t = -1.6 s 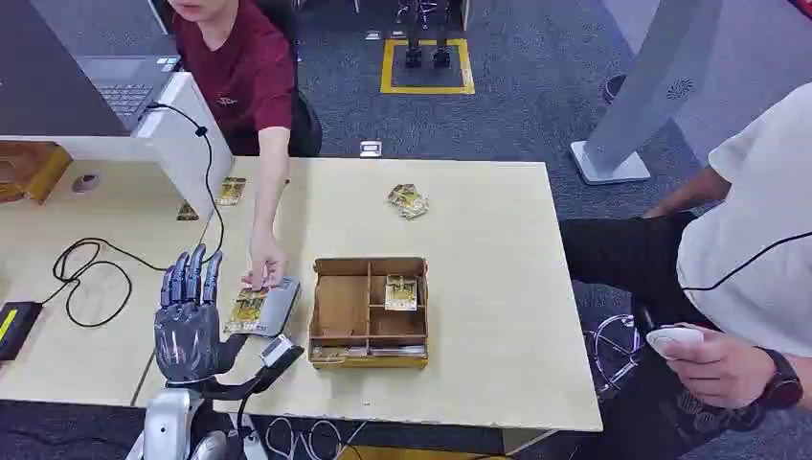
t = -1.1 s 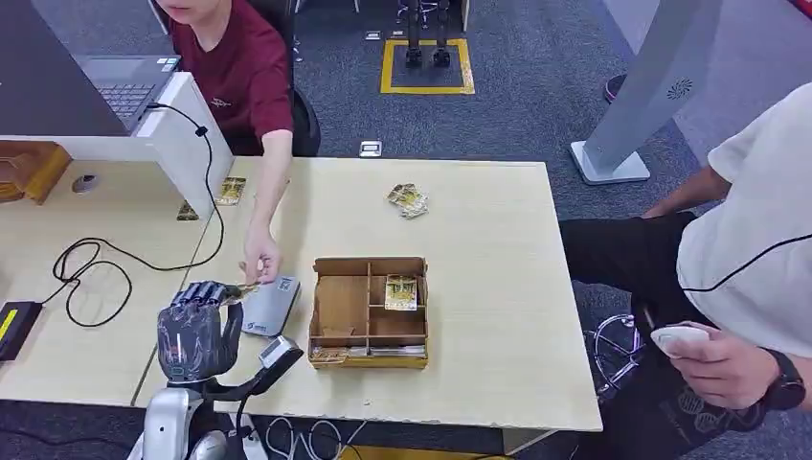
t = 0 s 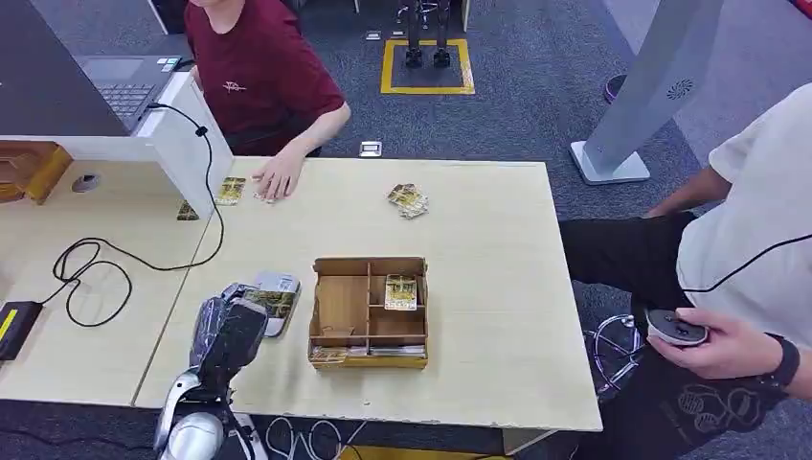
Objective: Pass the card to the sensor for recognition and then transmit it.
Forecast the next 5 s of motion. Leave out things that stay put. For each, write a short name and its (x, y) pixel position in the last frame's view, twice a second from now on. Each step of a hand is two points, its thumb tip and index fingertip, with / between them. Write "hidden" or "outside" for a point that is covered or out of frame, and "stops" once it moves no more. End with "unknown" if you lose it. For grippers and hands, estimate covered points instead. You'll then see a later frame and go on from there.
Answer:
gold printed card: (269, 302) (263, 293) (258, 283) (246, 293) (235, 302) (234, 304) (239, 308) (247, 309) (253, 297) (243, 263) (229, 225)
white handheld controller: (679, 330) (647, 342) (615, 355) (608, 362) (601, 367) (599, 362) (600, 353) (611, 341) (653, 322) (646, 298) (625, 274)
robot hand: (256, 309)/(246, 291) (253, 297)/(242, 284) (250, 286)/(237, 277) (239, 296)/(227, 286) (230, 304)/(219, 294) (228, 307)/(217, 297) (230, 310)/(218, 299) (236, 312)/(226, 299) (243, 301)/(231, 290) (234, 269)/(220, 258) (220, 232)/(205, 219)
right hand of person in red: (254, 177)/(260, 196) (254, 178)/(261, 196) (254, 179)/(263, 197) (252, 179)/(263, 198) (251, 179)/(263, 198) (253, 179)/(263, 197) (254, 179)/(263, 198) (254, 179)/(263, 198) (255, 176)/(261, 194) (250, 184)/(253, 200) (244, 195)/(245, 209)
hand of operator in white: (678, 313)/(648, 338) (644, 326)/(620, 353) (610, 339)/(591, 367) (603, 348)/(586, 376) (596, 353)/(581, 381) (593, 345)/(578, 373) (594, 337)/(579, 362) (606, 326)/(586, 351) (653, 306)/(622, 330) (644, 281)/(614, 303) (619, 256)/(594, 274)

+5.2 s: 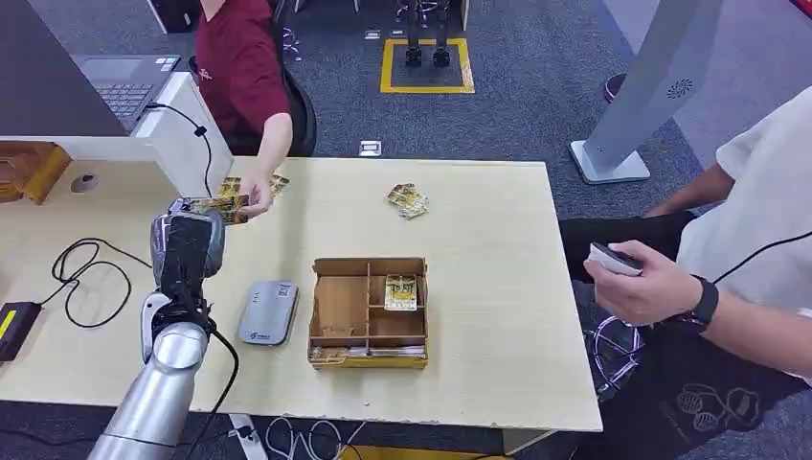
gold printed card: (223, 210) (233, 205) (243, 200) (252, 194) (246, 201) (239, 203) stops
white handheld controller: (617, 264) (661, 260) (706, 256) (751, 252) (721, 260) (699, 269) (688, 269) (680, 266) (673, 265) (668, 267) (666, 269)
robot hand: (214, 217)/(199, 203) (250, 267)/(239, 234) (286, 316)/(278, 264) (322, 366)/(317, 295) (330, 400)/(341, 338) (325, 398)/(342, 341) (325, 394)/(343, 337) (326, 389)/(344, 330) (329, 386)/(346, 325) (333, 385)/(348, 322) (335, 383)/(349, 320)
right hand of person in red: (241, 200)/(241, 212) (243, 196)/(244, 208) (245, 193)/(246, 205) (247, 189)/(249, 201) (237, 196)/(239, 211) (226, 200)/(230, 214) (223, 202)/(228, 216) stops
hand of operator in white: (609, 247)/(586, 263) (656, 242)/(635, 253) (704, 238)/(683, 243) (751, 234)/(732, 233) (723, 243)/(702, 244) (702, 253)/(679, 256) (691, 254)/(667, 257) (682, 252)/(658, 255) (674, 252)/(650, 255) (669, 255)/(645, 259) (667, 258)/(644, 263)

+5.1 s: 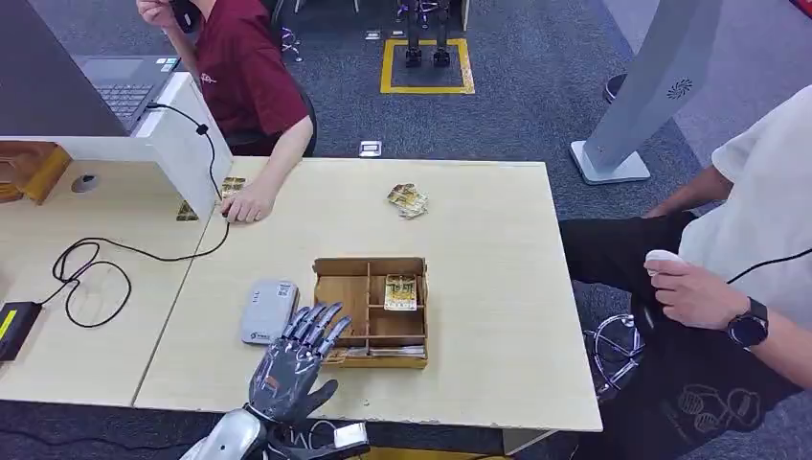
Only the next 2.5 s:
gold printed card: (332, 355) (332, 355) (326, 356) (274, 295) (251, 262) (254, 245)
white handheld controller: (666, 269) (672, 276) (757, 234) (766, 233) (669, 253) (665, 262)
robot hand: (335, 382)/(349, 320) (332, 363)/(337, 352) (330, 361)/(335, 348) (282, 297)/(282, 282) (258, 263)/(260, 250) (254, 250)/(256, 238)
right hand of person in red: (222, 206)/(228, 219) (223, 205)/(228, 217) (225, 205)/(230, 217) (226, 205)/(231, 217) (254, 194)/(252, 206) (255, 219)/(265, 247)
hand of operator in white: (667, 259)/(644, 264) (672, 264)/(650, 271) (754, 225)/(731, 227) (764, 225)/(741, 227) (674, 245)/(650, 252) (670, 255)/(646, 262)

